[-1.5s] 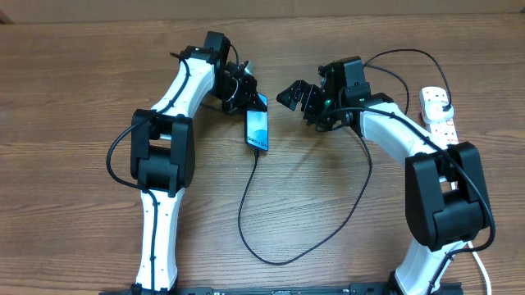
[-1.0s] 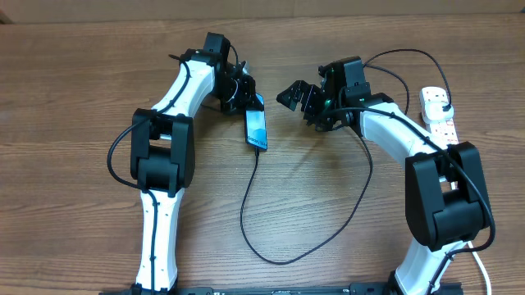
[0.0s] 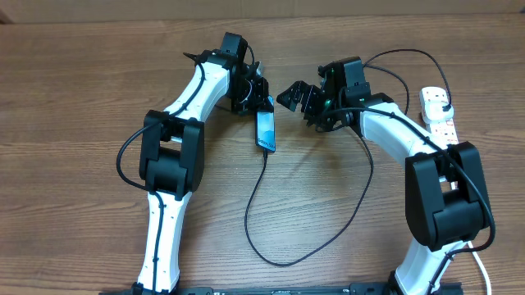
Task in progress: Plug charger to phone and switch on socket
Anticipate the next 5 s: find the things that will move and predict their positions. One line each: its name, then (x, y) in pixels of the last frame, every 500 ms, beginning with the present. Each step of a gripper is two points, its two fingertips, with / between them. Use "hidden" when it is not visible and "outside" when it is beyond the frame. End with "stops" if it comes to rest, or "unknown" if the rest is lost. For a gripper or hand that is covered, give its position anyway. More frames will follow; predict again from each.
robot's left gripper: (270, 110)/(271, 110) (269, 110)/(271, 110) (268, 111)/(271, 110) (266, 112)/(272, 110) (263, 113)/(274, 109) (259, 114)/(277, 108) (253, 114)/(283, 104) (222, 113)/(256, 105) (200, 84)/(239, 80) (204, 77)/(244, 75) (204, 77)/(244, 75)
robot's right gripper: (281, 100)/(305, 114) (281, 100)/(305, 114) (281, 100)/(305, 114) (281, 100)/(305, 114) (281, 100)/(305, 114) (281, 100)/(305, 114) (283, 99)/(308, 113) (283, 99)/(308, 114) (283, 99)/(309, 114) (284, 99)/(309, 114) (290, 107)/(316, 122)

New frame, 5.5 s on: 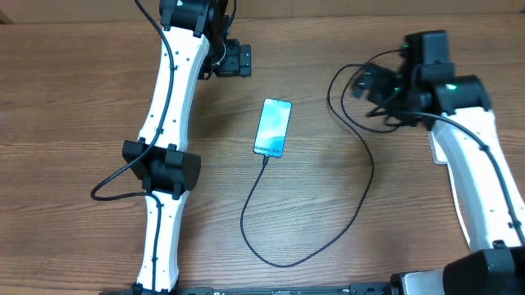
robot's right gripper: (359, 87)/(395, 107) (475, 90)/(508, 122) (508, 81)/outside (463, 97)/(482, 123) (449, 99)/(469, 122) (445, 101)/(467, 120) (433, 101)/(456, 118) (431, 104)/(453, 121) (429, 103)/(451, 120) stops

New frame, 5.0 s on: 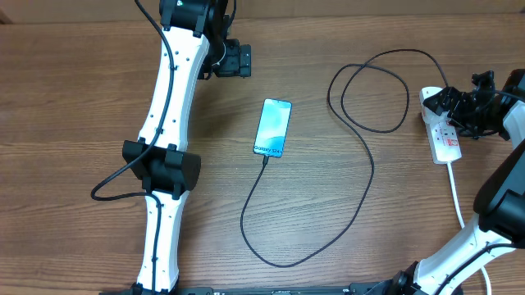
robot's right gripper: (426, 104)/(451, 120) (426, 104)/(451, 122) (422, 103)/(448, 121) (422, 104)/(447, 121) (425, 105)/(447, 121) (425, 104)/(450, 123) (433, 101)/(459, 122) (457, 82)/(490, 103) stops

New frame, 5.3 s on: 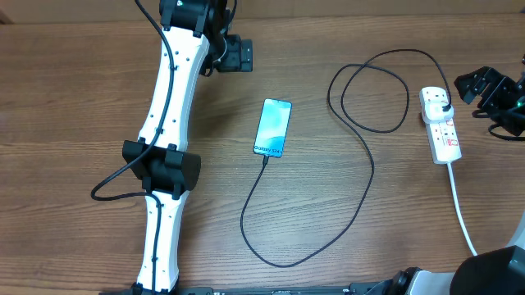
robot's left gripper: (206, 71)/(246, 68) (213, 52)/(252, 49) (196, 63)/(238, 61) (175, 83)/(219, 79) (147, 121)/(191, 115) (134, 155)/(176, 147) (134, 175)/(174, 165) (137, 182)/(178, 175) (133, 175)/(178, 173) stops

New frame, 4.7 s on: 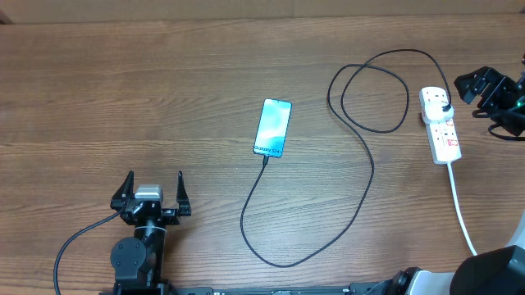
robot's right gripper: (457, 82)/(491, 104) (457, 82)/(491, 104) (458, 83)/(491, 104) (458, 71)/(493, 91) (409, 30)/(454, 32) (385, 58)/(431, 53) (372, 122)/(415, 114) (366, 153)/(407, 145) (367, 167)/(407, 160) (371, 168)/(413, 162) (372, 168)/(414, 161)

